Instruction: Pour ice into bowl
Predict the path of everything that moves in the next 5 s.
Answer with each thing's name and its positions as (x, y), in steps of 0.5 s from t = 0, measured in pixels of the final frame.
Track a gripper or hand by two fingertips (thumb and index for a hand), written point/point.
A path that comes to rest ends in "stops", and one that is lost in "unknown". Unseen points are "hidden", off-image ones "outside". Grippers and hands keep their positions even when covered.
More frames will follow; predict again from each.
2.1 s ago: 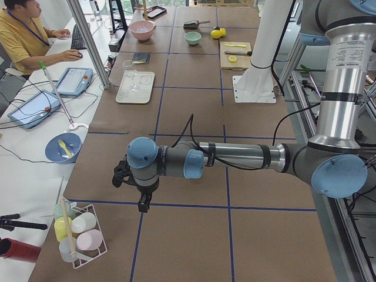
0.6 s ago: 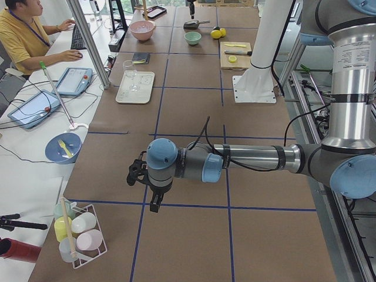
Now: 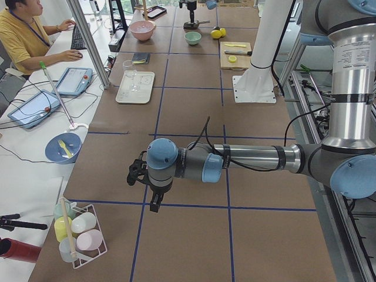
green bowl: (193, 38) (193, 38) (193, 38) (191, 44) (187, 56) (184, 67) (185, 78) (185, 89) stops
robot's left gripper: (157, 207)/(164, 185) (156, 206)/(163, 185) (156, 206)/(163, 185) (155, 206)/(163, 184) (155, 205)/(163, 184) (149, 200)/(159, 180) (149, 194)/(160, 175) (154, 190)/(166, 172) (160, 164)/(169, 146) (170, 147)/(176, 130) (178, 149)/(180, 132)
robot's right gripper: (192, 30)/(192, 26) (192, 37)/(192, 33) (193, 39)/(193, 38) (190, 37)/(190, 37) (187, 49)/(187, 48) (189, 71)/(189, 71) (190, 87)/(190, 87) (191, 89)/(192, 89) (185, 73)/(192, 70) (183, 56)/(190, 55) (181, 52)/(188, 50)

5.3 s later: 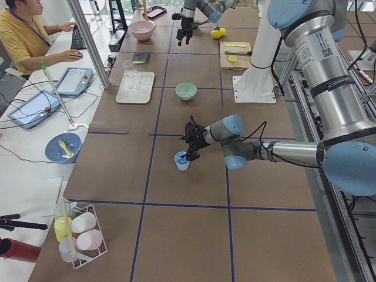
light blue cup: (182, 160) (182, 160) (182, 160) (182, 160) (182, 160) (182, 160) (182, 160) (182, 160) (179, 153) (176, 143) (175, 119)
hand on the left: (71, 29)/(76, 24) (71, 29)/(76, 24) (71, 29)/(76, 24) (71, 29)/(76, 24) (71, 29)/(76, 24) (71, 29)/(76, 24) (71, 32)/(77, 27) (72, 37)/(80, 35) (72, 38)/(81, 36) (72, 38)/(81, 35) (70, 35)/(78, 32)
robot's left gripper: (181, 157)/(182, 140) (187, 161)/(188, 145) (190, 166)/(191, 151) (190, 167)/(191, 153) (189, 168)/(190, 154) (186, 169)/(187, 155) (181, 169)/(181, 155) (179, 171)/(179, 157) (178, 170)/(178, 157) (172, 156)/(174, 146) (167, 120)/(171, 114)

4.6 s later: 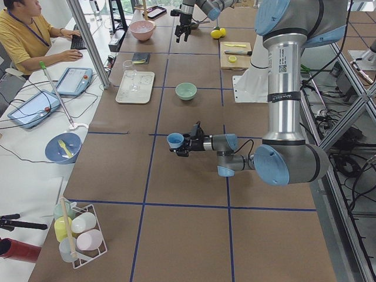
light blue cup: (175, 142) (175, 114) (175, 88) (178, 85) (179, 86) (179, 88) (180, 90) (182, 90) (182, 88) (181, 85) (180, 88)
hand on the left: (72, 38)/(81, 35) (70, 34)/(77, 31) (68, 30)/(72, 26) (46, 18)/(44, 12) (39, 14)/(35, 7) stops
robot's left gripper: (170, 149)/(173, 140) (166, 114)/(171, 108) (169, 93)/(174, 90) (171, 88)/(177, 88) (172, 87)/(177, 94) (173, 86)/(177, 96) (174, 88)/(179, 97) (176, 88)/(180, 97) (175, 81)/(180, 90) (174, 86)/(179, 89) (175, 91)/(178, 87)

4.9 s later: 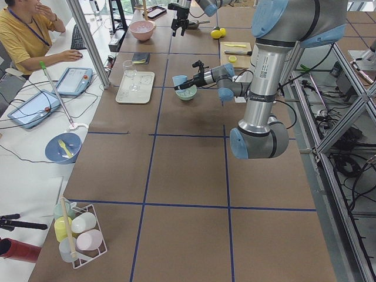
light blue cup: (180, 83) (181, 103) (181, 123) (182, 141) (182, 147) (182, 153) (183, 158) stops
hand on the left: (40, 14)/(36, 7) (40, 14)/(36, 7) (40, 14)/(36, 7) (42, 16)/(39, 10) (51, 24)/(52, 18) (61, 32)/(66, 27) (69, 39)/(77, 35) (67, 38)/(75, 35) (66, 38)/(73, 35) (65, 36)/(72, 35) (66, 30)/(72, 27)
robot's left gripper: (175, 89)/(178, 87) (176, 99)/(177, 94) (178, 123)/(178, 115) (177, 153)/(177, 144) (178, 165)/(179, 154) (178, 167)/(179, 156) (178, 166)/(179, 156) (179, 166)/(180, 156) (181, 168)/(183, 154) (186, 172)/(188, 158) (191, 168)/(193, 154)

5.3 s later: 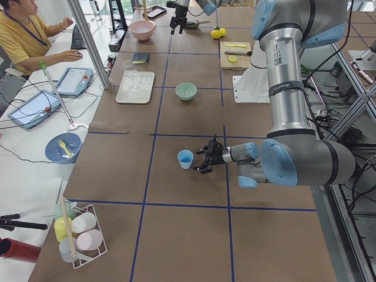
green bowl: (186, 91) (186, 91) (186, 91) (186, 91) (186, 91) (186, 91) (186, 91) (186, 91) (185, 90) (184, 88) (184, 65)
hand on the right: (77, 52)/(82, 55) (77, 52)/(82, 55) (77, 52)/(82, 55) (77, 52)/(82, 55) (77, 52)/(82, 55) (77, 52)/(82, 55) (77, 52)/(82, 55) (77, 52)/(82, 55) (77, 52)/(82, 55) (77, 51)/(82, 54) (72, 45)/(77, 46)
robot's left gripper: (194, 168)/(196, 154) (201, 177)/(205, 162) (208, 188)/(214, 172) (212, 195)/(221, 180) (199, 189)/(210, 176) (178, 187)/(189, 174) (155, 188)/(165, 173) (149, 186)/(157, 169) stops
robot's right gripper: (173, 38)/(180, 37) (173, 37)/(180, 36) (173, 37)/(181, 36) (174, 38)/(181, 37) (175, 42)/(181, 40) (175, 50)/(181, 49) (178, 66)/(184, 63) (182, 84)/(187, 79) (187, 91)/(191, 85) (186, 87)/(186, 86) (184, 63)/(184, 63)

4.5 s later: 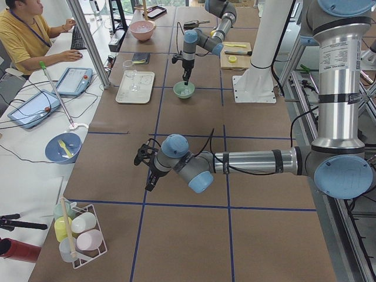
green bowl: (184, 90) (184, 67) (186, 46) (192, 33) (191, 35) (190, 37) (190, 38) stops
hand on the right: (77, 52)/(82, 55) (72, 46)/(77, 47) (70, 42)/(75, 42) (72, 43)/(78, 43) (72, 43)/(78, 43) (72, 42)/(78, 42) (72, 39)/(78, 38) (73, 35)/(79, 35) (73, 33)/(80, 33) (73, 35)/(79, 35) (72, 36)/(78, 36)
robot's left gripper: (148, 186)/(157, 169) (148, 186)/(156, 169) (149, 187)/(157, 170) (149, 187)/(158, 170) (149, 187)/(157, 170) (148, 187)/(156, 170) (148, 186)/(157, 169) (148, 181)/(157, 164) (149, 192)/(159, 173) (156, 203)/(165, 182) (164, 208)/(172, 187)
robot's right gripper: (187, 88)/(187, 87) (184, 65)/(184, 65) (187, 44)/(187, 44) (192, 31)/(192, 31) (192, 34)/(192, 34) (190, 36)/(190, 36) (190, 38)/(190, 36) (183, 26)/(184, 22) (181, 7)/(182, 3) (182, 4)/(182, 0) (181, 4)/(182, 0)

